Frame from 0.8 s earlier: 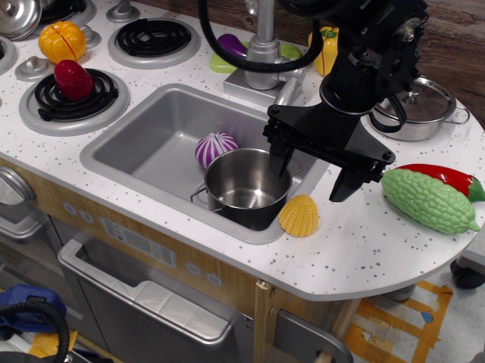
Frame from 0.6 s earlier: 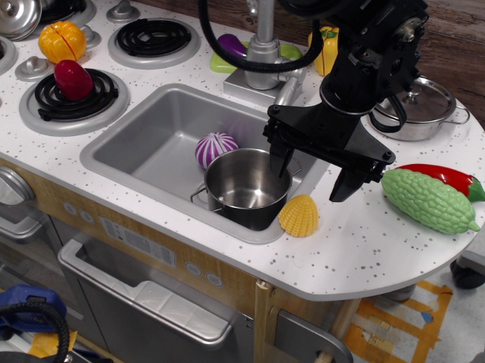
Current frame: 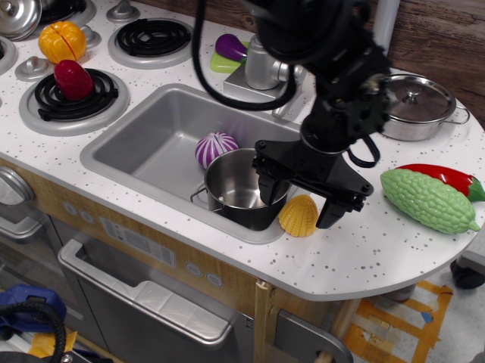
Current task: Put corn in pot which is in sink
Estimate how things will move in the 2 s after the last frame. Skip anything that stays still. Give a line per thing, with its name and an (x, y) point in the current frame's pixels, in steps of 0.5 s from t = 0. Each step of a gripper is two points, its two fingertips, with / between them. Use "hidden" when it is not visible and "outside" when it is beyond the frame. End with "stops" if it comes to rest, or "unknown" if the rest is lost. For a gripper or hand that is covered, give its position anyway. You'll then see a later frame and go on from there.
yellow toy corn: (299, 216) (295, 214) (270, 195) (248, 165) (238, 193)
black robot gripper: (268, 204)/(321, 227) (272, 210)/(315, 226) (253, 190)/(289, 210) (233, 160)/(264, 181) (222, 150)/(257, 179)

